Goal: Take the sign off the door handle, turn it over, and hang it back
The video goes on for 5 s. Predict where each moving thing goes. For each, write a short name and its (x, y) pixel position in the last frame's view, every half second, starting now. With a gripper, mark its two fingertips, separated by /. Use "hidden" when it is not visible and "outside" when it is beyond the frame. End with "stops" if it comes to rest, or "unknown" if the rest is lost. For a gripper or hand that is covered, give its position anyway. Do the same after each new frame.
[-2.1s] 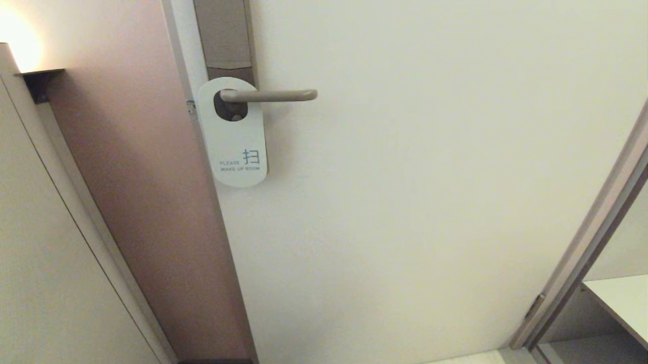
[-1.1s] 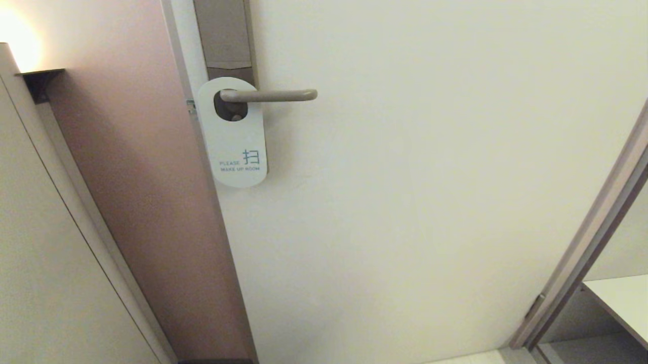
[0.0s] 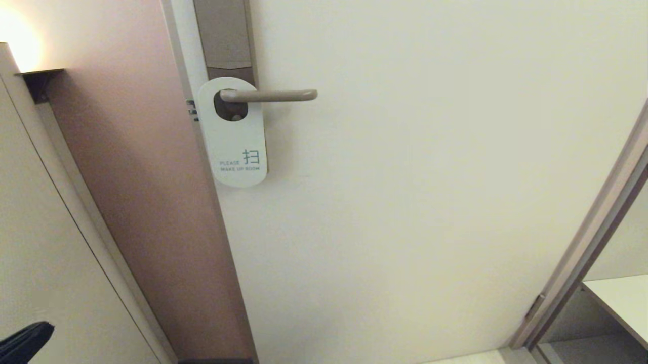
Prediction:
robot's left gripper: (48, 327)/(49, 328) (92, 260)/(93, 261) (93, 223)/(94, 223) (123, 218)/(123, 218) (137, 207)/(138, 207) (145, 200)/(145, 200) (149, 210)/(150, 210) (146, 187)/(146, 187) (146, 170)/(146, 170) (153, 161)/(153, 161) (159, 161)/(169, 166)

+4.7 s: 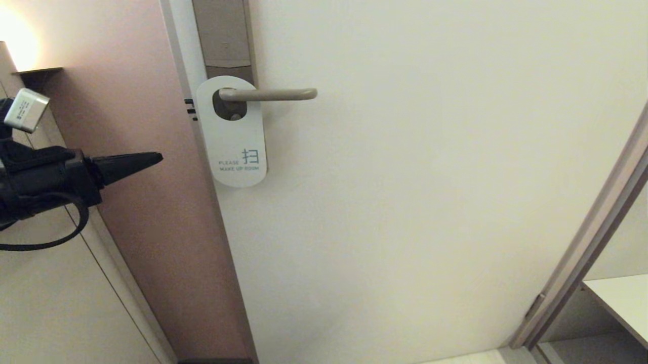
robot's left gripper: (158, 161)/(160, 162) (159, 162)/(171, 169) (168, 161)/(177, 172) (181, 152)/(188, 165) (194, 151)/(197, 162) (203, 156)/(206, 167) (211, 157)/(214, 168) (206, 151)/(210, 162) (192, 151)/(194, 159) (200, 145)/(206, 152) (214, 147)/(219, 154)

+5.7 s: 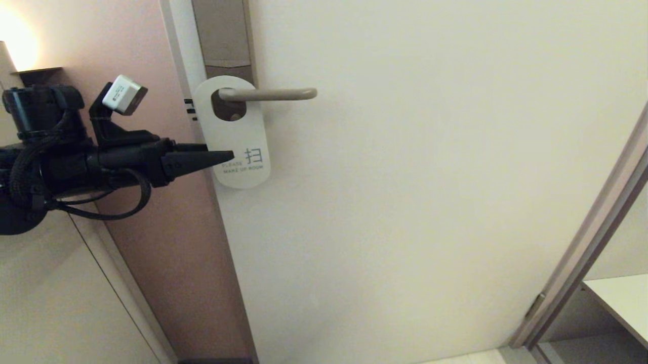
white door hanger sign: (233, 131) (233, 131) (233, 131) (233, 131) (233, 133) (234, 140) (233, 132) (242, 132) (251, 134) (261, 130) (270, 125)
robot's left gripper: (225, 152)/(231, 159) (237, 148)/(244, 156) (240, 148)/(248, 156) (245, 147)/(254, 156) (247, 146)/(255, 156) (249, 150)/(249, 150) (251, 143)/(251, 143) (257, 143)/(258, 143) (267, 146)/(267, 146) (272, 144)/(273, 145) (280, 139)/(281, 139)

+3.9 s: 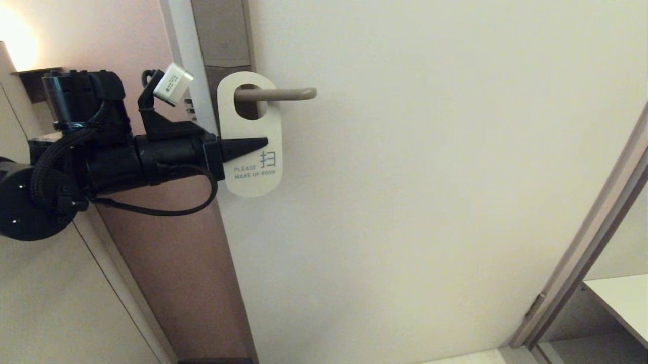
white door hanger sign: (250, 134) (259, 130) (269, 126) (278, 123) (288, 126) (295, 125) (304, 119) (320, 120) (341, 131) (363, 148) (378, 159)
robot's left gripper: (265, 146)/(266, 146) (271, 145)/(272, 145) (279, 140)/(280, 140) (288, 136)/(289, 136) (299, 138)/(300, 139) (306, 141)/(307, 141) (315, 133)/(316, 133) (333, 137)/(335, 137) (354, 159)/(355, 159) (383, 178)/(384, 179) (400, 187)/(401, 188)

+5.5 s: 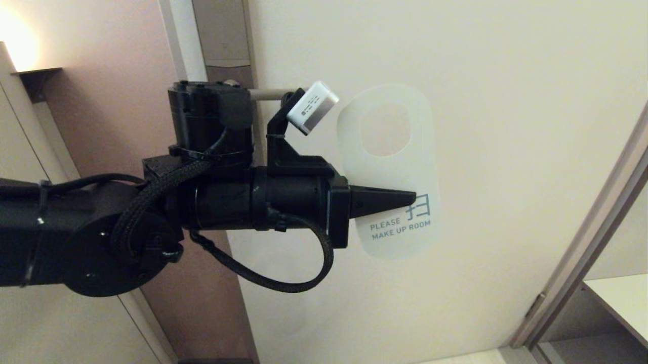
white door hanger sign: (388, 171) (393, 179) (393, 182) (394, 181) (395, 181) (399, 178) (407, 167) (411, 174) (415, 180) (424, 181) (442, 183)
robot's left gripper: (408, 201)/(409, 201) (411, 206)/(412, 207) (410, 207)/(411, 208) (413, 208)/(414, 209) (412, 206)/(413, 207) (415, 204)/(416, 205) (424, 192)/(424, 193) (428, 197)/(429, 198) (429, 203)/(430, 204) (440, 199)/(441, 200) (458, 209)/(459, 210)
robot's right gripper: outside outside outside outside (578, 285)/(579, 284) (530, 246)/(531, 246) (495, 222)/(496, 221) (480, 221)/(481, 220) (470, 231)/(483, 217) (464, 236)/(485, 214) (464, 234)/(487, 209)

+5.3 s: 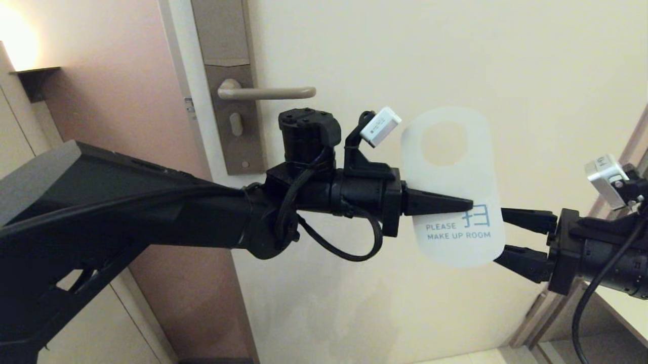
white door hanger sign: (453, 186) (445, 177) (450, 178) (458, 183) (466, 181) (473, 178) stops
robot's left gripper: (464, 207)/(465, 208) (457, 199)/(458, 199) (474, 208)/(475, 209) (475, 210)/(475, 211) (484, 202)/(485, 203) (489, 203)/(490, 203) (487, 202)/(488, 203) (488, 200)/(489, 201) (487, 202)/(488, 202) (480, 199)/(498, 211) (469, 197)/(500, 217)
robot's right gripper: (468, 241)/(487, 209) (472, 266)/(487, 228) (467, 253)/(482, 218) (462, 240)/(477, 205) (457, 240)/(472, 203) (457, 243)/(471, 206) (458, 244)/(470, 211) (463, 226)/(463, 225) stops

